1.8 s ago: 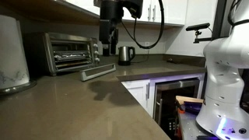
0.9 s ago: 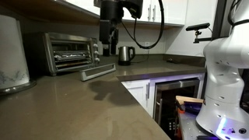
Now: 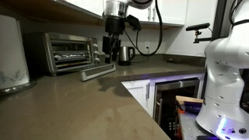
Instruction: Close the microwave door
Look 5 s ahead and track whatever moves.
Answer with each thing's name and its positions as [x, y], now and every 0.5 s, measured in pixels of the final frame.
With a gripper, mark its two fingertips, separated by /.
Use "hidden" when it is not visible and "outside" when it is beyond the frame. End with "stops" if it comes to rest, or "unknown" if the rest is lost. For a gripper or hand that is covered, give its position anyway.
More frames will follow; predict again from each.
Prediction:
gripper: [114, 61]/[108, 63] [112, 63]/[109, 65] [112, 64]/[110, 65] [111, 65]/[111, 65] [109, 66]/[109, 66] [108, 65]/[108, 65] [106, 64]/[106, 64] [105, 66]/[105, 66] [102, 67]/[102, 67] [100, 74]/[100, 74] [101, 75]/[101, 75]

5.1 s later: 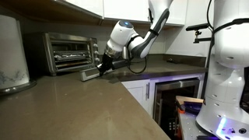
glass toaster oven door with silver handle: [89, 70] [89, 70] [89, 70] [89, 68] [89, 68] [88, 66] [88, 65] [87, 63] [86, 62] [86, 60] [85, 59]
gripper: [101, 75]/[101, 75] [102, 72]/[102, 72] [103, 70]/[103, 70] [104, 67]/[104, 67] [103, 66]/[103, 66] [104, 64]/[103, 64] [104, 62]/[104, 62] [105, 60]/[105, 60] [104, 57]/[104, 57] [102, 54]/[102, 55] [101, 54]/[101, 54]

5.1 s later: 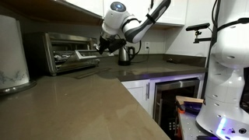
glass toaster oven door with silver handle: [85, 59] [85, 59] [84, 58] [83, 57] [83, 56] [82, 56] [82, 56] [85, 58] [86, 61] [88, 65] [89, 69]
gripper: [101, 53]/[101, 53] [99, 53]/[99, 53] [99, 51]/[98, 51] [97, 49]/[97, 49] [97, 48]/[97, 48] [96, 45]/[96, 45] [94, 42]/[94, 42] [95, 42]/[95, 42] [101, 51]/[101, 51] [106, 51]/[106, 52] [106, 54]/[106, 54]

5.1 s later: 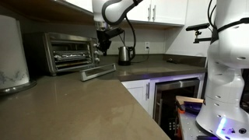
glass toaster oven door with silver handle: [89, 70] [89, 70] [89, 70] [89, 70] [89, 70] [89, 70] [89, 69] [89, 67] [87, 64] [87, 63] [85, 60]
gripper: [105, 55]/[105, 56] [102, 60]/[102, 60] [103, 67]/[103, 67] [102, 73]/[102, 73] [102, 76]/[102, 76] [100, 73]/[100, 73] [99, 70]/[99, 70] [99, 67]/[98, 67] [101, 62]/[101, 62] [102, 59]/[102, 60] [99, 55]/[99, 55]

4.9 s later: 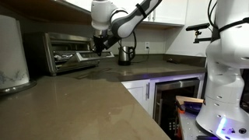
glass toaster oven door with silver handle: [86, 60] [84, 58] [84, 58] [83, 57] [82, 56] [81, 55] [80, 54] stops
gripper: [99, 55]/[99, 55] [97, 52]/[97, 52] [97, 52]/[97, 52] [97, 50]/[97, 50] [96, 48]/[96, 48] [96, 47]/[96, 47] [97, 44]/[97, 44] [96, 41]/[96, 42] [95, 38]/[95, 38] [97, 37]/[97, 37] [102, 40]/[102, 40]

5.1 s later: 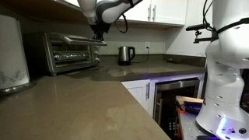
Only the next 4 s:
glass toaster oven door with silver handle: [79, 53] [79, 53] [79, 53] [79, 53] [78, 53] [76, 52] [72, 52] stops
gripper: [102, 40]/[102, 40] [101, 43]/[101, 43] [90, 40]/[90, 40] [94, 40]/[94, 40] [99, 45]/[99, 45] [95, 43]/[95, 43] [93, 39]/[93, 39] [89, 45]/[89, 45] [92, 48]/[92, 48]

